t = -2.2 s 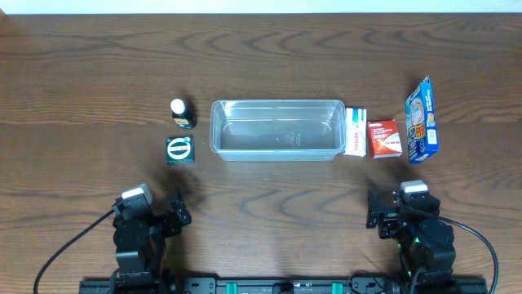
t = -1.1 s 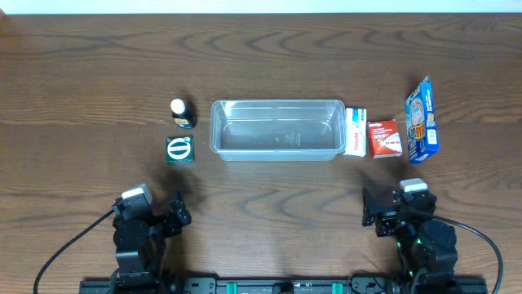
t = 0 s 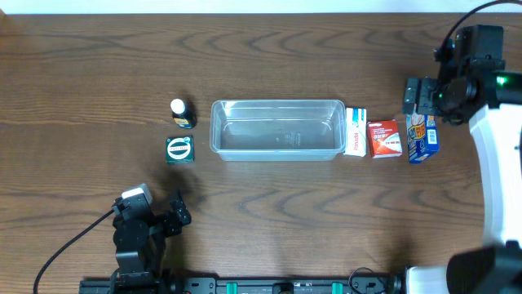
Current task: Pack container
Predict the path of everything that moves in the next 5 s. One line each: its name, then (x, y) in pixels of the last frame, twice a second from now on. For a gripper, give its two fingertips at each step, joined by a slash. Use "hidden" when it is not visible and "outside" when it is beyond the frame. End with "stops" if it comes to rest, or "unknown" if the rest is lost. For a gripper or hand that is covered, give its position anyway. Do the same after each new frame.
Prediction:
blue printed box: (422, 123) (422, 123) (420, 125) (410, 109) (357, 83) (311, 94) (306, 105) (304, 108) (299, 115) (297, 119) (297, 119)
robot's right gripper: (408, 99)/(454, 104) (416, 107)/(443, 114) (423, 112)/(427, 113) (429, 105)/(429, 105) (351, 77)/(351, 77) (296, 88)/(296, 88) (302, 101)/(302, 101) (300, 107)/(301, 107) (298, 104)/(298, 103) (295, 120)/(300, 79) (296, 94)/(296, 94)

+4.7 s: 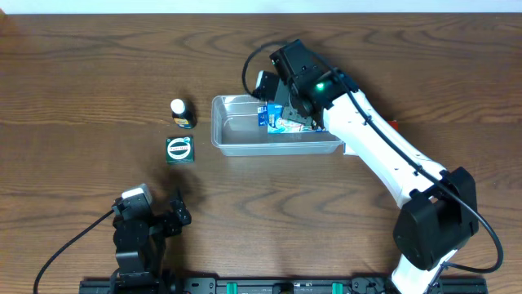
robot's right gripper: (294, 108)/(301, 85) (294, 95)/(294, 95) (296, 112)/(296, 112) (286, 112)/(286, 112) (302, 87)/(302, 87) (301, 97)/(301, 97) (288, 110)/(288, 110) (286, 92)/(286, 92) (303, 84)/(303, 84) (307, 101)/(307, 101) (295, 118)/(295, 118)

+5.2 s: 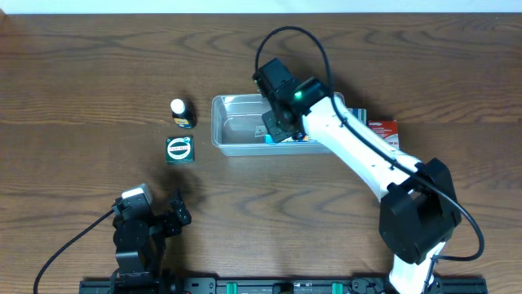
red medicine box: (383, 139) (383, 139) (383, 139) (383, 139) (383, 139) (383, 139) (384, 138) (383, 131) (373, 117) (337, 108) (317, 115)
clear plastic container: (279, 125) (279, 125) (279, 129) (280, 134) (281, 138) stops
robot's right gripper: (285, 125)/(285, 125) (284, 130)/(284, 130) (286, 142)/(286, 142) (292, 118)/(301, 115) (367, 98)/(396, 104) (367, 136)/(401, 144) (371, 141)/(398, 148) (375, 141)/(392, 145) (372, 118)/(390, 121) (322, 111)/(341, 106) (312, 125)/(329, 121)

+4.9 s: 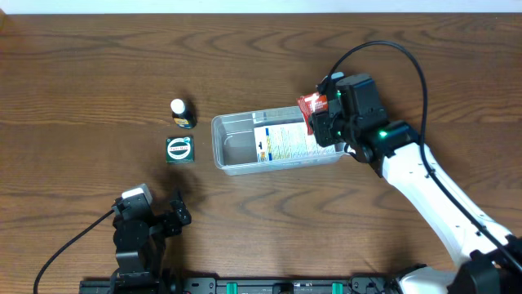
blue printed box: (294, 140) (294, 140) (294, 140) (294, 140) (292, 141) (284, 141) stops
red medicine box: (316, 112) (321, 125) (320, 137) (320, 137) (318, 138) (309, 139) stops
white Panadol box: (354, 131) (354, 131) (354, 131) (354, 131) (354, 131) (354, 131) (354, 131) (359, 131) (352, 110) (289, 130) (265, 141)
clear plastic container: (281, 138) (281, 138) (281, 138) (281, 138) (278, 138) (269, 139) stops
robot's right gripper: (311, 121)/(328, 116) (314, 132)/(338, 129) (308, 131)/(346, 127) (339, 118)/(352, 118) (355, 120)/(375, 124) (340, 126)/(368, 131) (342, 135)/(369, 139) (352, 138)/(366, 140) (355, 114)/(370, 115) (279, 125)/(298, 105) (260, 136)/(268, 117)

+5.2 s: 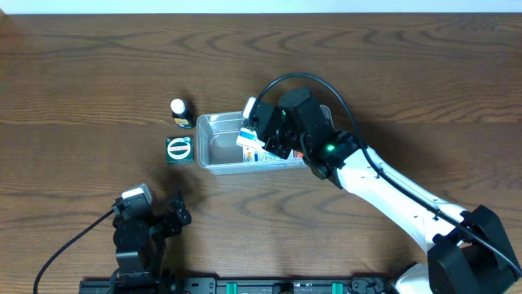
red medicine box: (307, 140) (307, 140) (307, 140) (307, 139) (307, 139) (308, 140) hidden hidden (316, 140) (315, 139) (316, 133)
white Panadol box: (261, 143) (263, 142) (265, 142) (265, 139) (264, 140) (264, 143) (269, 143) (273, 143) (275, 142) (274, 141) (274, 136)
clear plastic container: (266, 140) (266, 140) (266, 140) (266, 140) (266, 140) (267, 142) (268, 146) (270, 148) (272, 147) (273, 143) (277, 129)
robot's right gripper: (255, 128)/(260, 118) (244, 115)/(244, 115) (234, 125)/(234, 125) (232, 138)/(232, 138) (242, 140)/(242, 140) (251, 144)/(251, 144) (263, 155)/(263, 155) (278, 138)/(278, 138) (301, 123)/(312, 120) (329, 125)/(345, 125) (344, 130)/(345, 130)

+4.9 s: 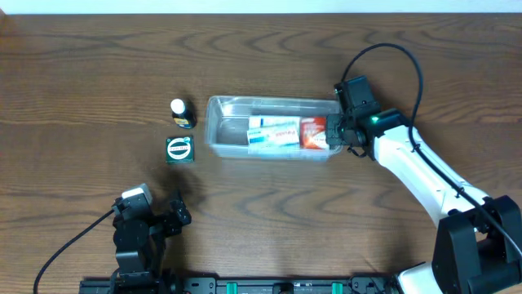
blue printed box: (287, 135) (297, 136) stops
red medicine box: (314, 133) (324, 135) stops
white Panadol box: (272, 136) (281, 136) stops
clear plastic container: (275, 128) (285, 132) stops
robot's left gripper: (140, 190)/(180, 182) (140, 190)/(180, 182) (140, 190)/(180, 182) (140, 190)/(180, 182) (142, 185)/(182, 178) (141, 161)/(183, 154) (143, 85)/(185, 79) (160, 90)/(198, 88) (165, 92)/(194, 92) (173, 95)/(188, 95) (177, 97)/(187, 97)
robot's right gripper: (340, 129)/(340, 129) (352, 135)/(352, 135) (341, 122)/(366, 122) (401, 101)/(437, 121) (406, 102)/(440, 124) stops

